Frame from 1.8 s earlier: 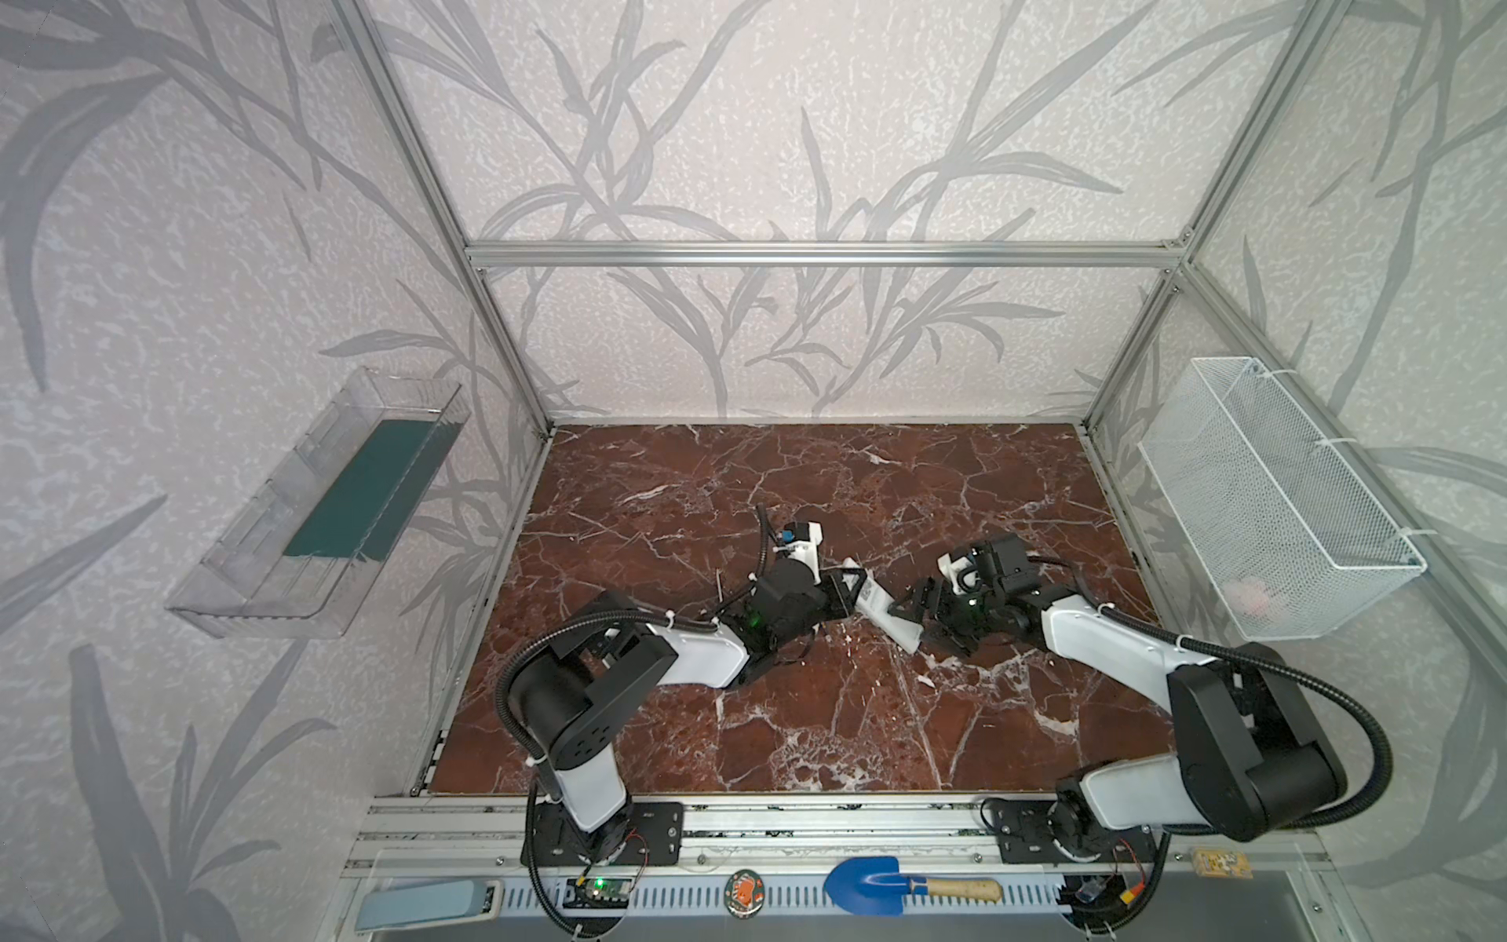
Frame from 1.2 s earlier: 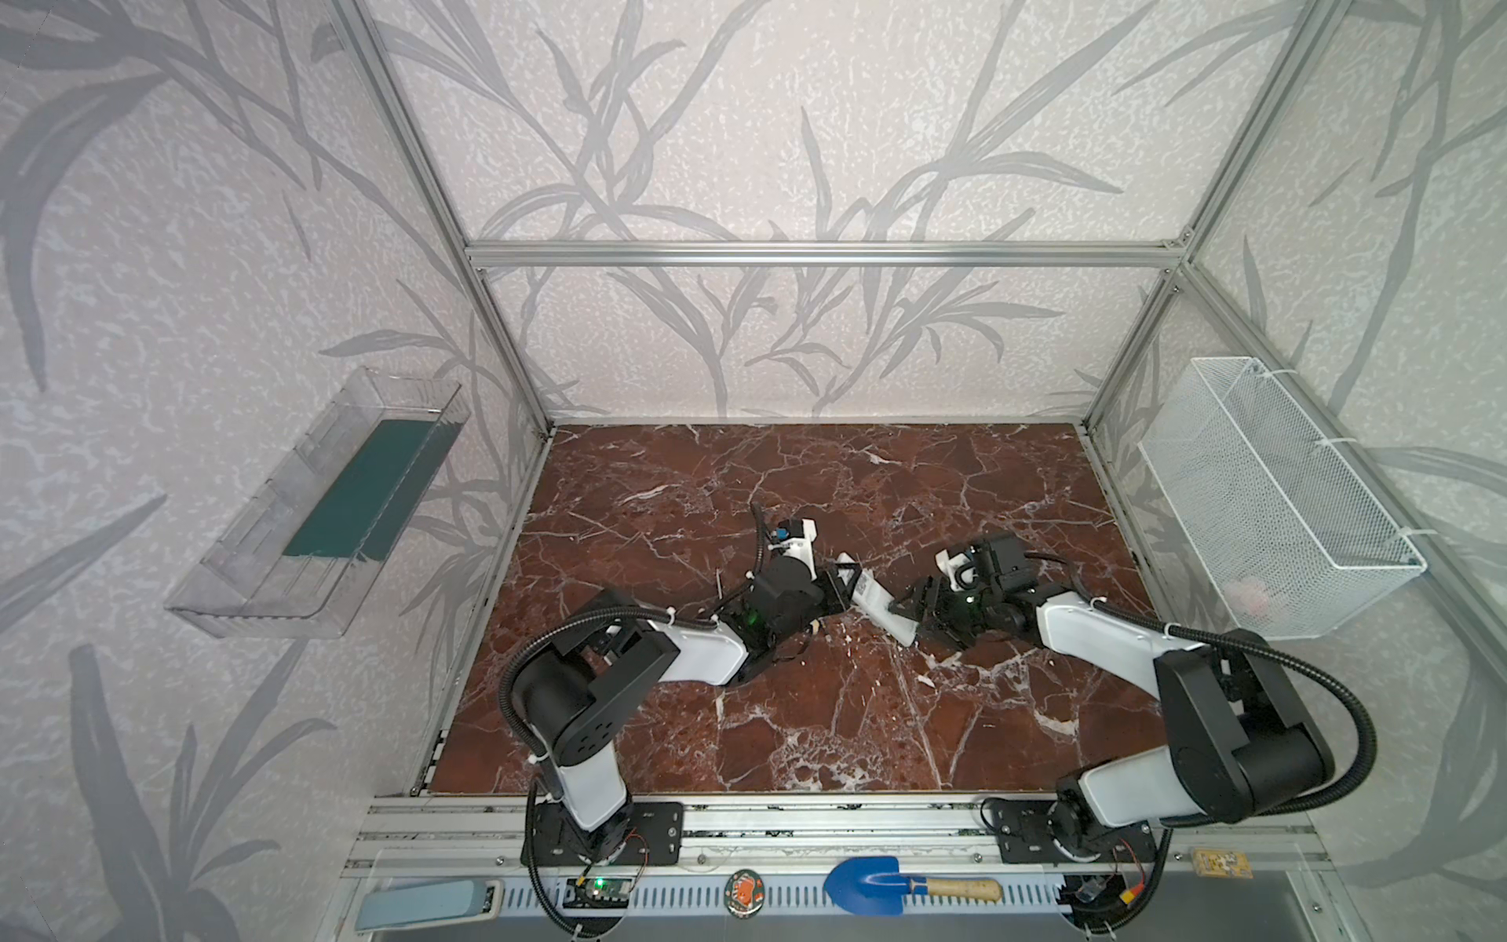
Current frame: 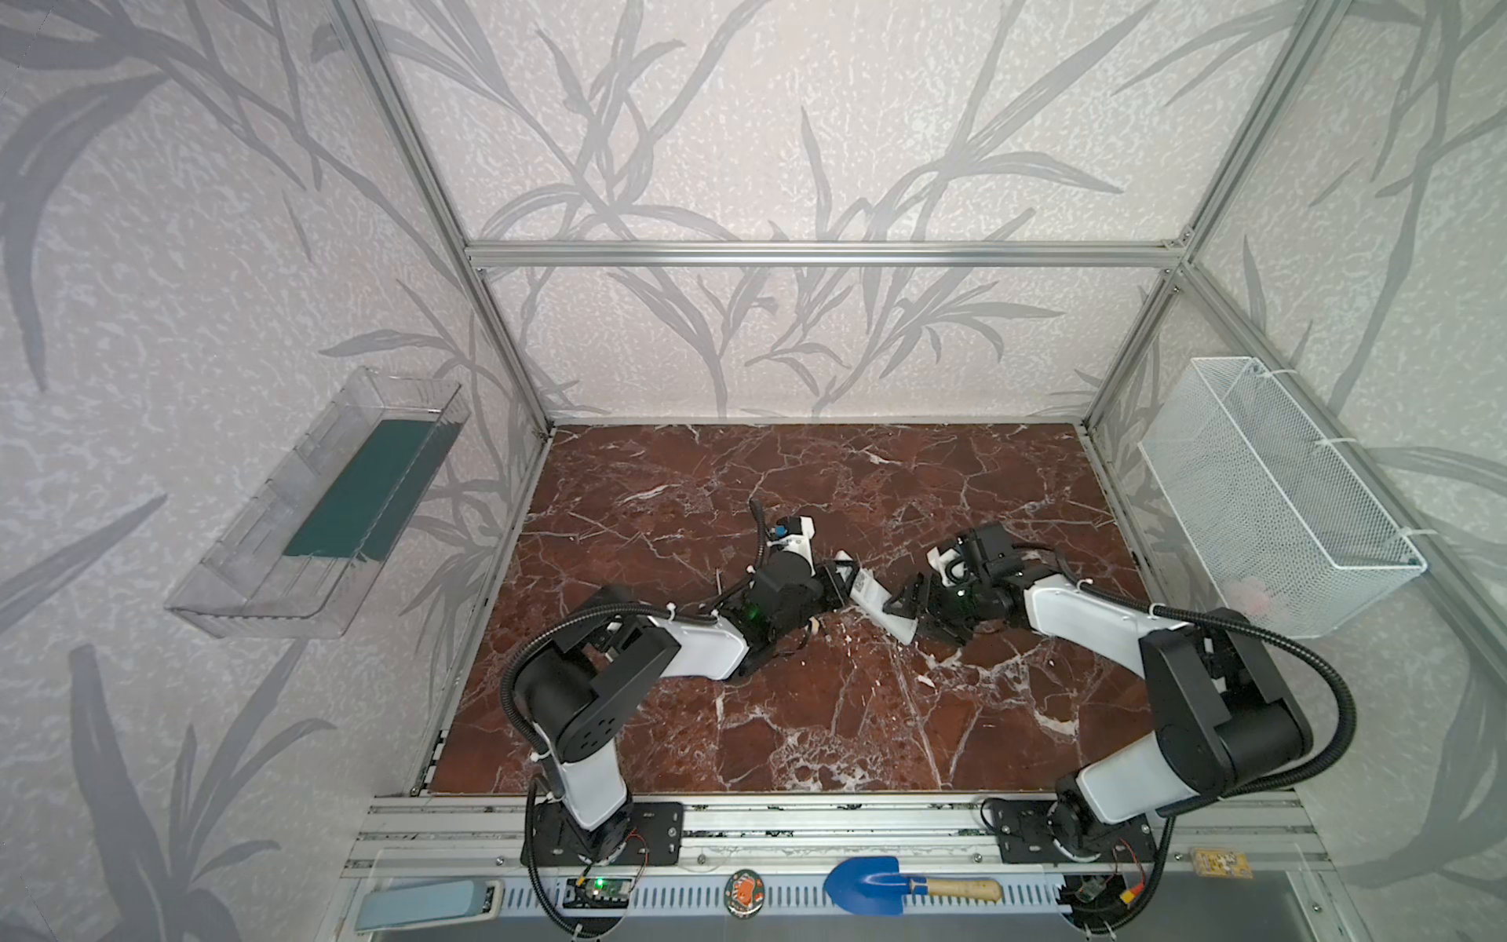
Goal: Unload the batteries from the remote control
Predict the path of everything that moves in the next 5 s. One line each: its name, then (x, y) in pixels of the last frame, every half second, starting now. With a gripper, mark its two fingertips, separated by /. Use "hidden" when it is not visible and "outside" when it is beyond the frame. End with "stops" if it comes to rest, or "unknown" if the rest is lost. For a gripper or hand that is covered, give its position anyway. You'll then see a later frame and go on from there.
small white battery cover: (900, 626) (900, 626) (900, 629) (901, 633) (900, 633) (899, 633) (895, 631) (895, 631) hidden (958, 652) (958, 652)
robot's right gripper: (884, 609)/(916, 630) (883, 608)/(917, 627) (893, 620)/(937, 628) (896, 620)/(936, 634) (884, 609)/(921, 625) (881, 611)/(916, 628) (882, 610)/(912, 628) (883, 609)/(923, 616) (922, 619)/(967, 622) (928, 623)/(972, 633) (885, 650)/(920, 634)

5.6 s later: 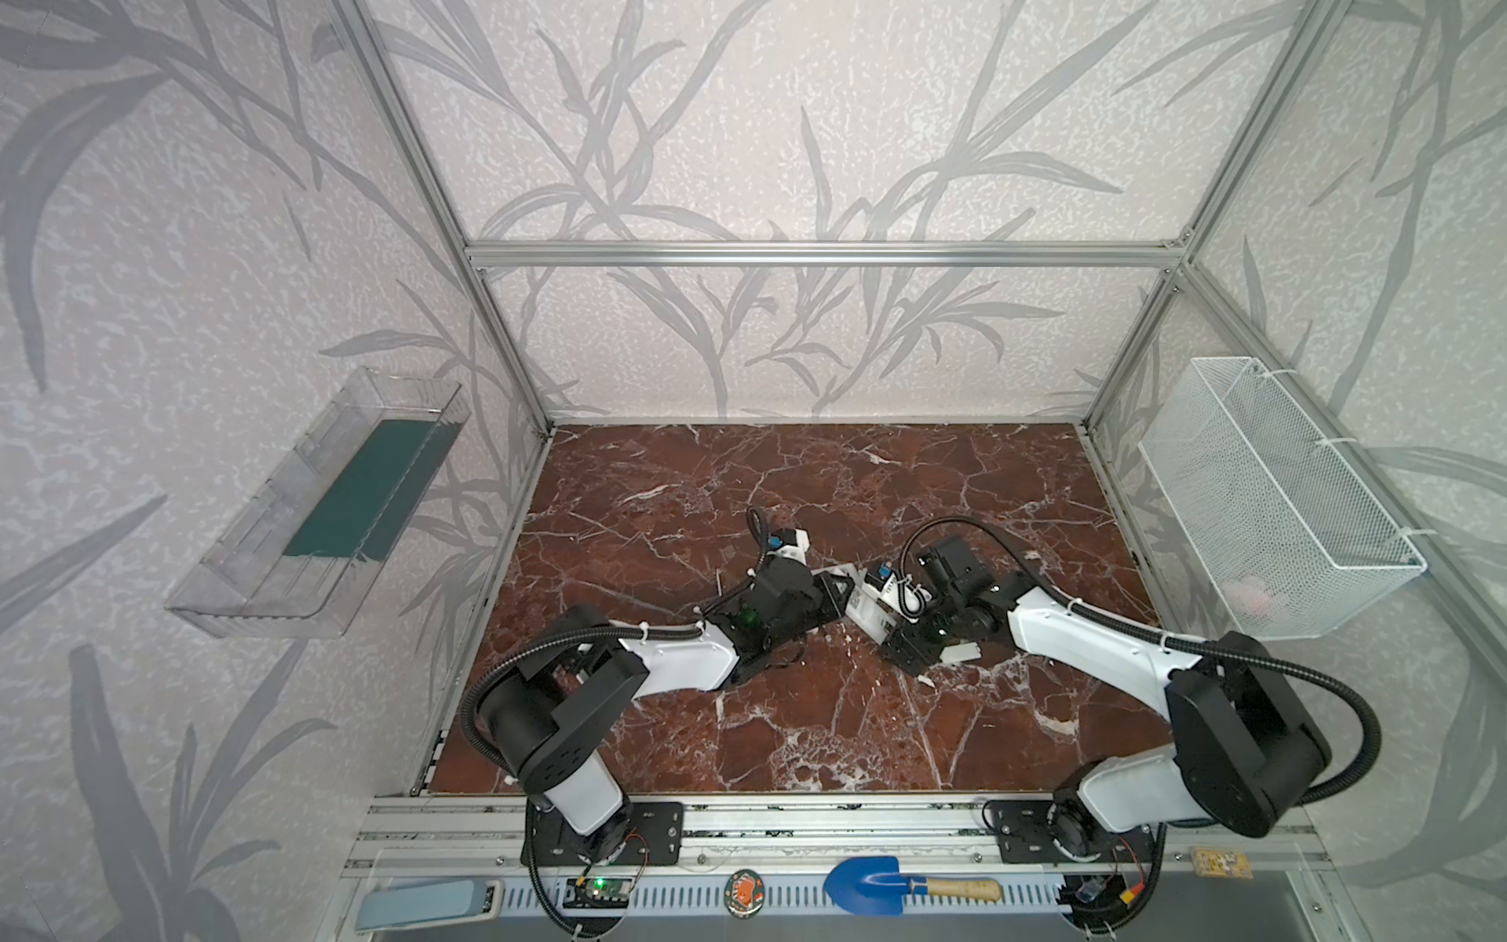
white remote control: (876, 617) (875, 620) (873, 622) (872, 622) (873, 624) (859, 639) (845, 658) stops
robot's left gripper: (844, 585)/(851, 582) (842, 587)/(848, 585) (838, 590)/(844, 587) (837, 591)/(842, 588) (805, 607)/(840, 587) (716, 603)/(760, 578) (681, 638)/(732, 606) (687, 638)/(737, 607) (688, 625)/(731, 602) (697, 613)/(724, 604) (707, 609)/(721, 605)
robot's right gripper: (880, 656)/(905, 615) (876, 650)/(895, 615) (875, 651)/(888, 625) (875, 652)/(886, 628) (884, 651)/(897, 628) (880, 677)/(887, 649) (871, 681)/(876, 652) (871, 685)/(878, 647) (868, 624)/(901, 572) (906, 566)/(954, 553) (898, 576)/(942, 566)

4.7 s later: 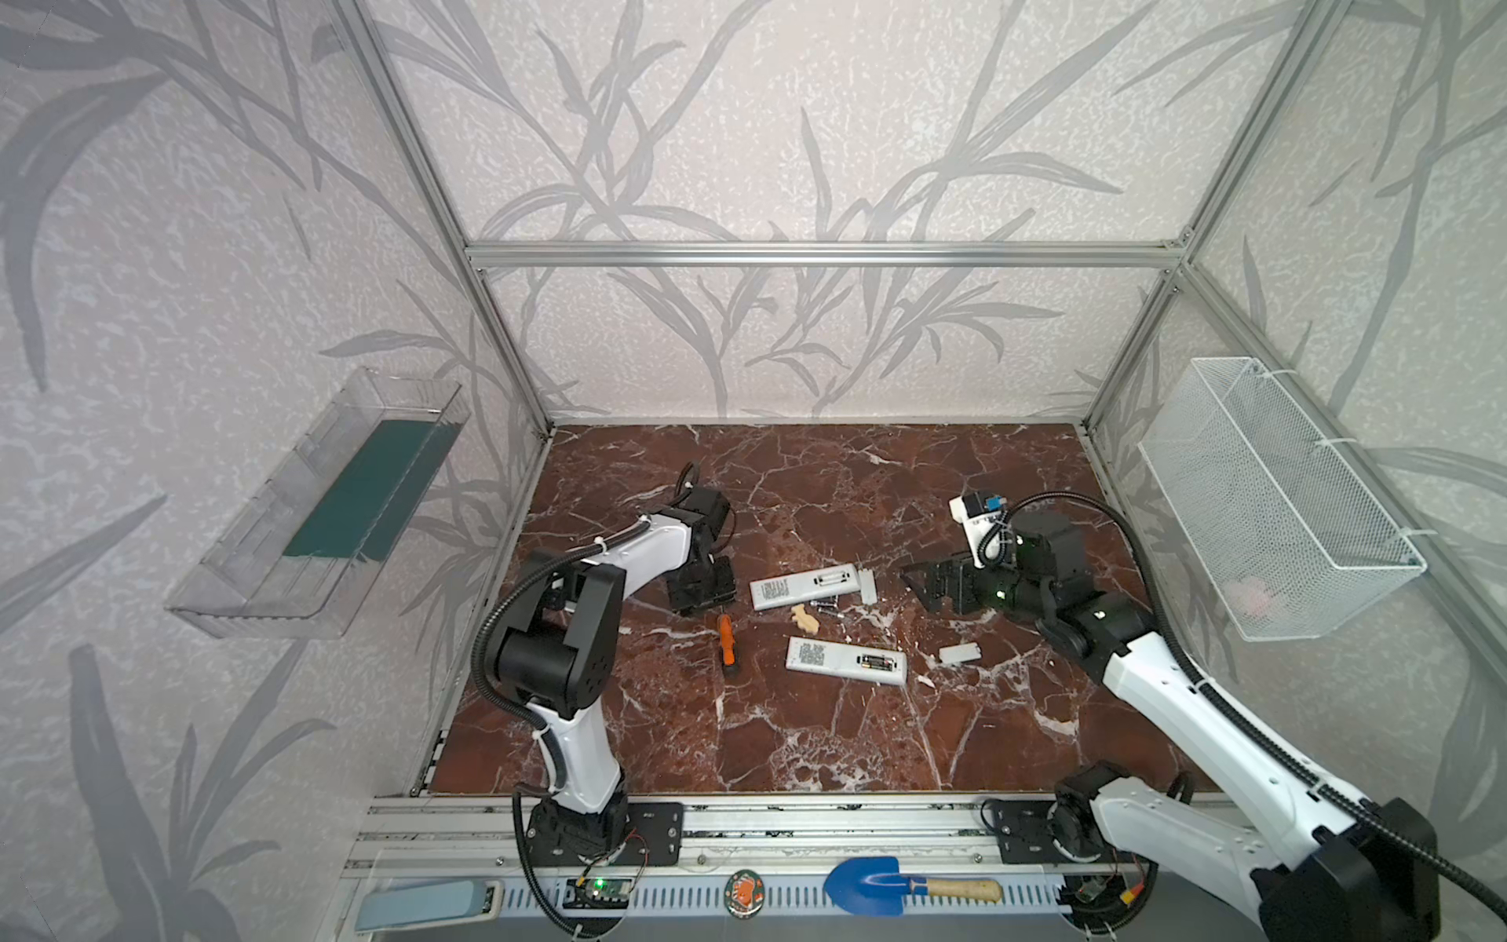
orange-handled screwdriver: (725, 629) (717, 630) (737, 592) (796, 520) (836, 495) (848, 499) (854, 497) (866, 524) (880, 559) (900, 597) (926, 629)
robot's left gripper: (702, 611)/(725, 604) (709, 609)/(715, 607) (720, 595)/(721, 595) (769, 467)/(769, 466) (811, 470)/(811, 469) (816, 473)/(816, 473) (827, 476)/(827, 475) (821, 487)/(826, 467) (745, 522)/(762, 496) (760, 577)/(785, 563) (786, 594)/(810, 606)
robot's right gripper: (901, 570)/(947, 559) (895, 577)/(939, 568) (888, 567)/(928, 560) (870, 520)/(893, 534) (866, 499)/(879, 515) (862, 502)/(873, 514) (863, 501)/(870, 508) (880, 497)/(886, 503) (900, 534)/(908, 536) (913, 608)/(918, 589) (938, 643)/(940, 620)

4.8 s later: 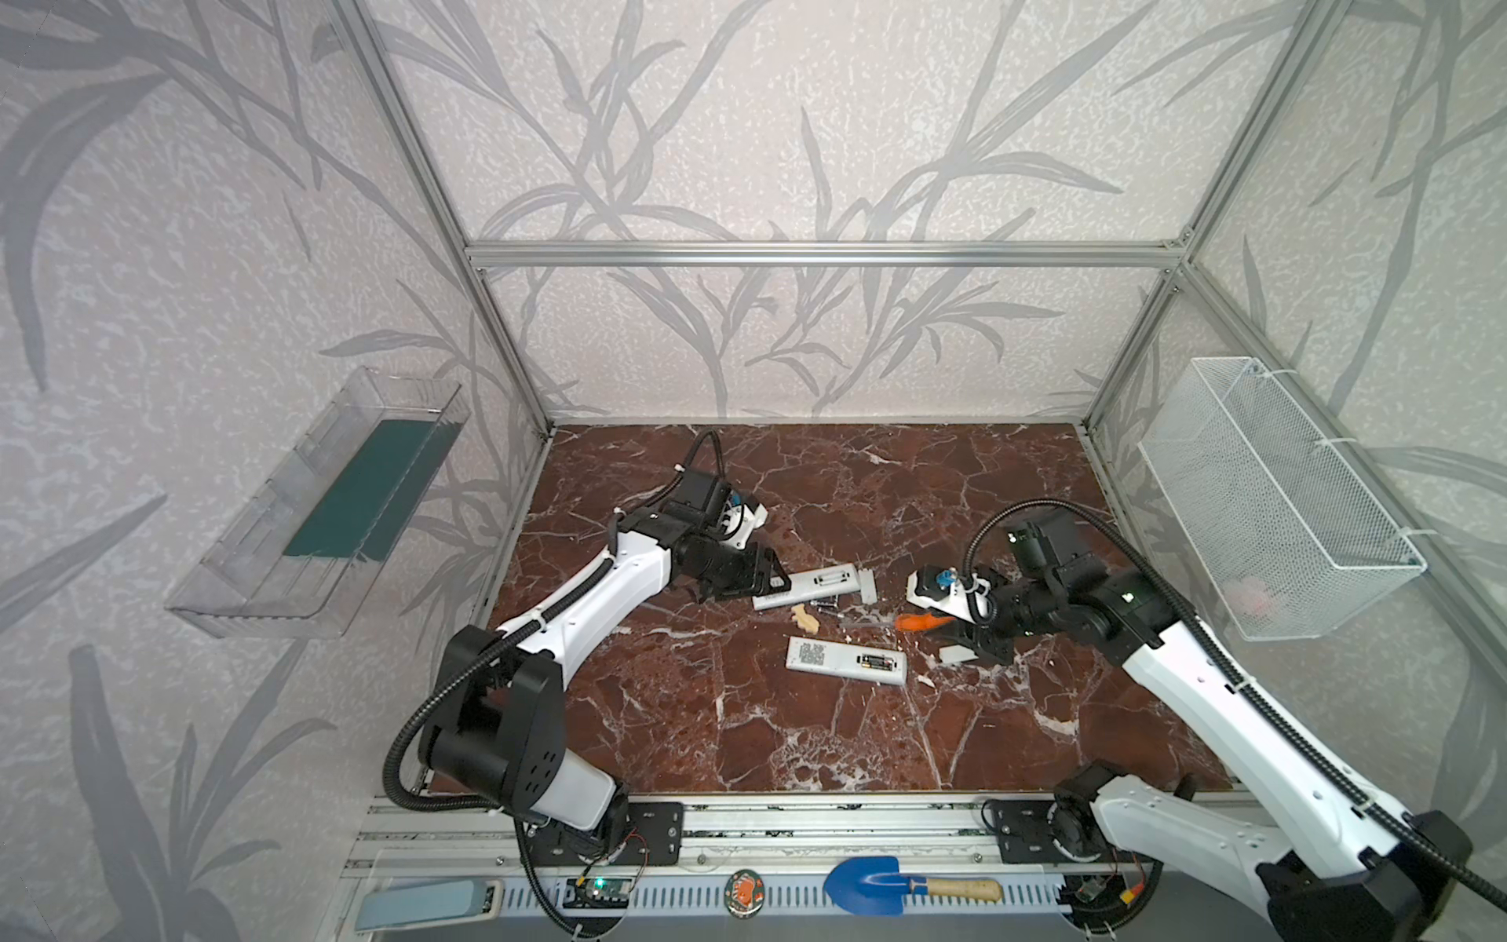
orange-handled screwdriver: (918, 624) (937, 636) (944, 643) (944, 643) (944, 646) (944, 650) (942, 650) stops
robot's left gripper: (765, 589)/(792, 587) (799, 618)/(813, 643) (801, 633)/(809, 671) (804, 639)/(808, 682) stops
robot's right gripper: (928, 635)/(930, 613) (955, 648)/(957, 625) (961, 654)/(963, 632) (960, 656)/(962, 635) (961, 658)/(963, 636) (959, 662)/(960, 640) (958, 663)/(959, 642) (958, 653)/(960, 632) (960, 656)/(962, 635) (959, 657)/(959, 636) (941, 655)/(943, 634)

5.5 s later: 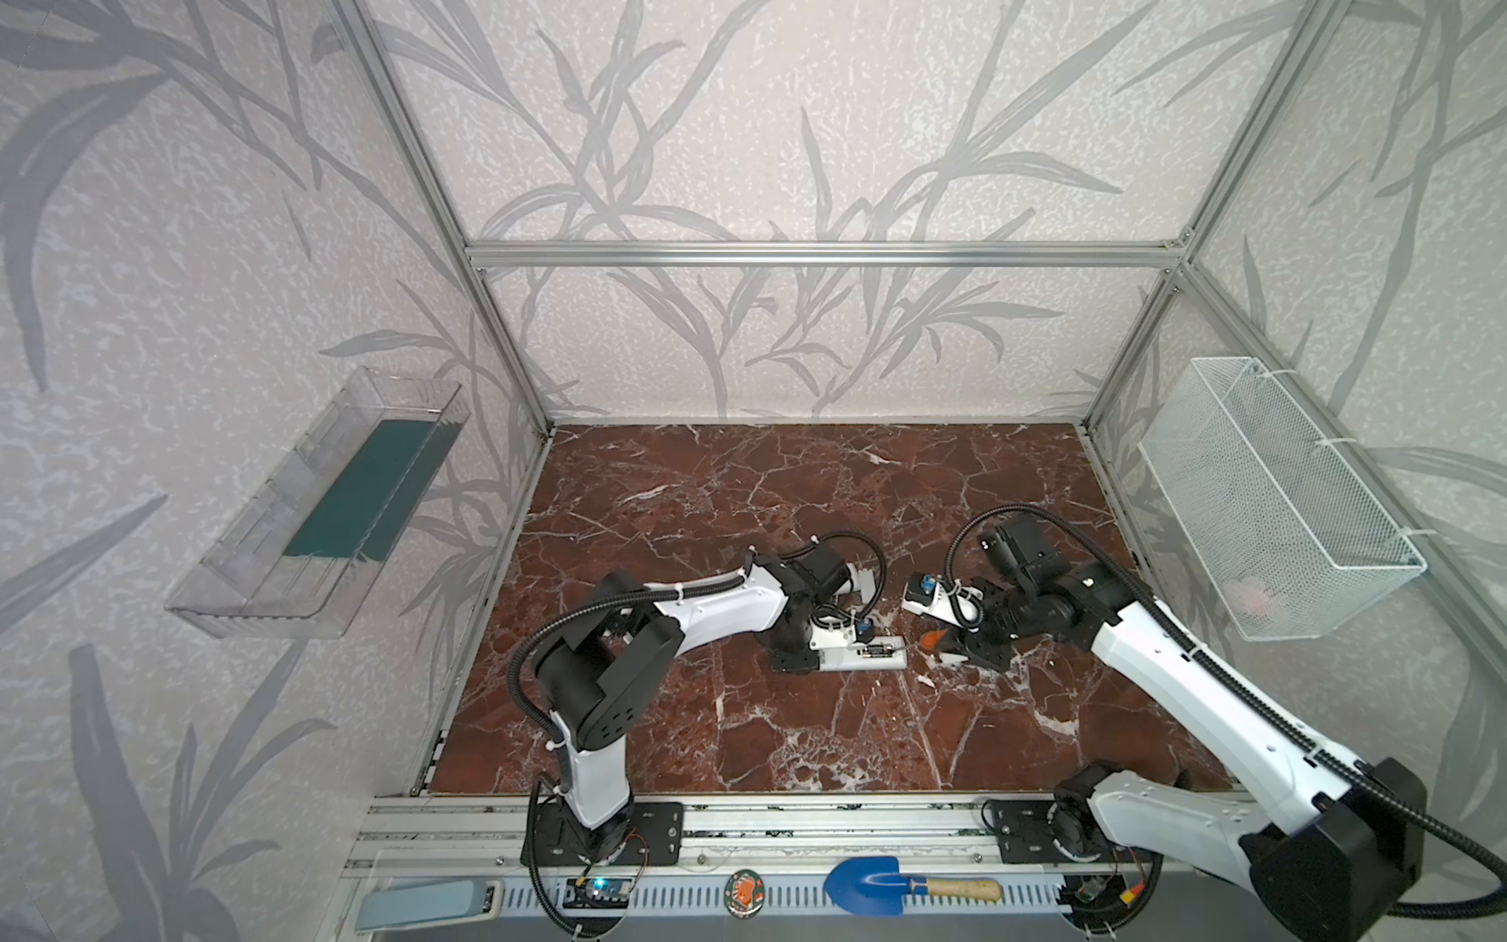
orange-handled screwdriver: (930, 641) (929, 633) (928, 622) (913, 557) (892, 506) (889, 501) (891, 487) (886, 488) (881, 492) (881, 492) (907, 518)
robot's left gripper: (802, 646)/(804, 673) (802, 646)/(803, 673) (795, 627)/(802, 667) (781, 516)/(814, 522) (830, 487)/(846, 477) (845, 462)/(846, 461) (843, 455)/(844, 454) (838, 470)/(838, 468) (838, 472)/(839, 470) (837, 472)/(838, 470) (760, 491)/(797, 460)
robot's right gripper: (938, 650)/(941, 630) (933, 645)/(936, 626) (938, 637)/(942, 619) (919, 563)/(928, 547) (899, 514)/(908, 501) (899, 507)/(907, 497) (900, 499)/(916, 493) (905, 480)/(912, 491) (882, 486)/(886, 496) (884, 487)/(887, 493) (913, 518)/(920, 520)

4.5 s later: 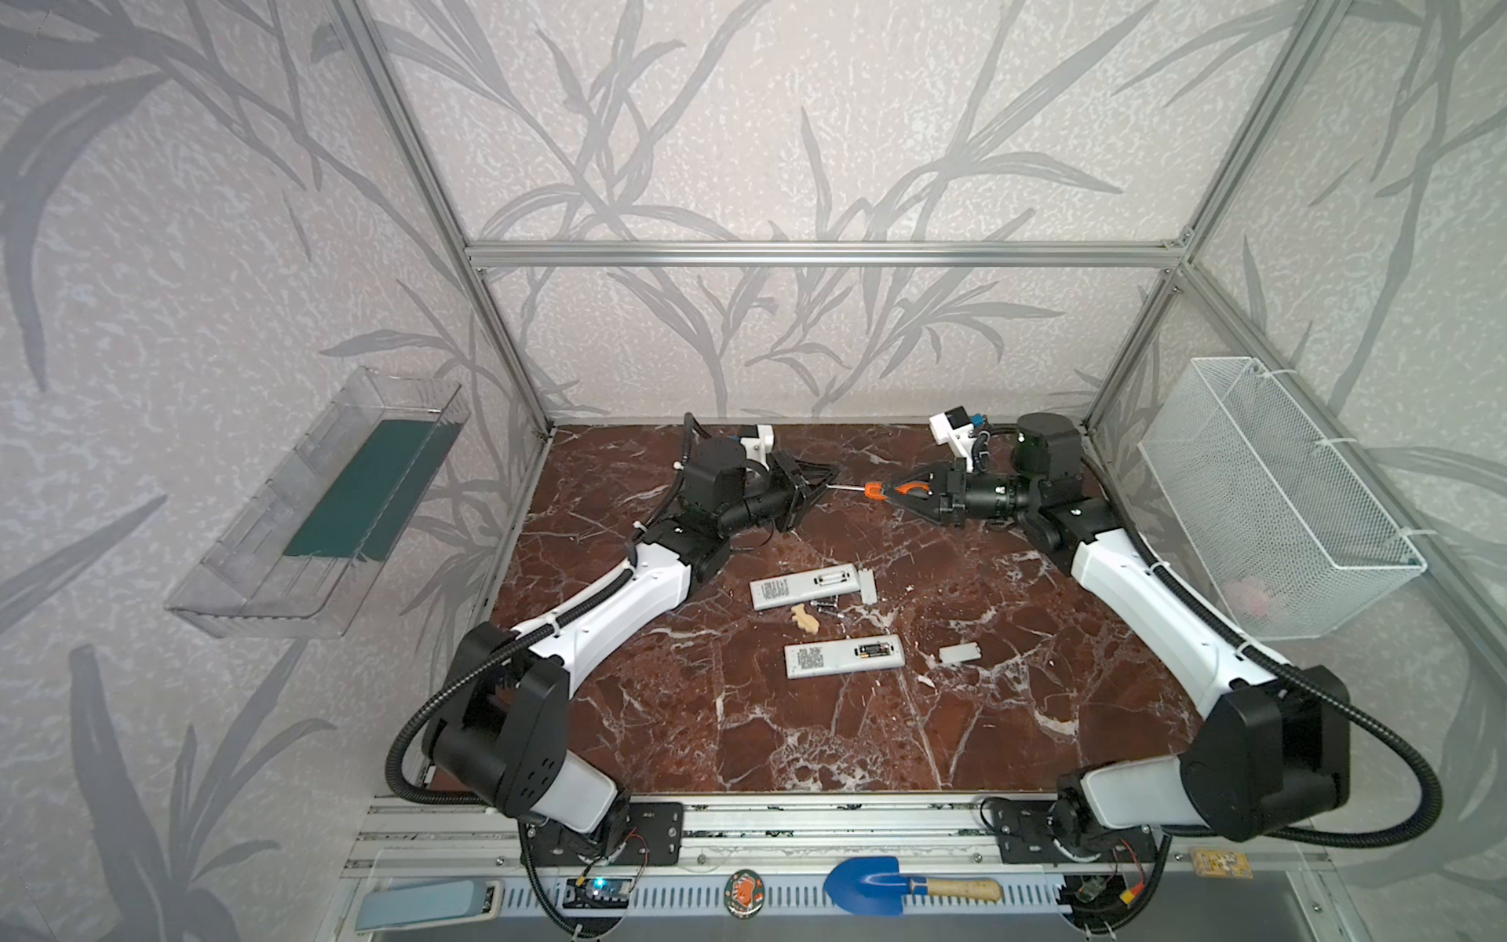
orange-handled screwdriver: (881, 492) (907, 518) (918, 570) (933, 603) (935, 611) stops
robot's left gripper: (837, 472)/(838, 470) (760, 491)/(797, 460) (715, 556)/(751, 529) (751, 580)/(781, 605) (788, 625)/(800, 664) (805, 641)/(814, 681) (810, 634)/(818, 670) (797, 642)/(805, 678) stops
robot's right gripper: (884, 487)/(887, 493) (913, 518)/(920, 520) (920, 573)/(929, 566) (936, 610)/(941, 596) (941, 615)/(946, 601) (944, 612)/(950, 600) (942, 609)/(949, 597) (941, 608)/(948, 595) (946, 617)/(953, 605) (938, 624)/(944, 613) (936, 625)/(942, 614)

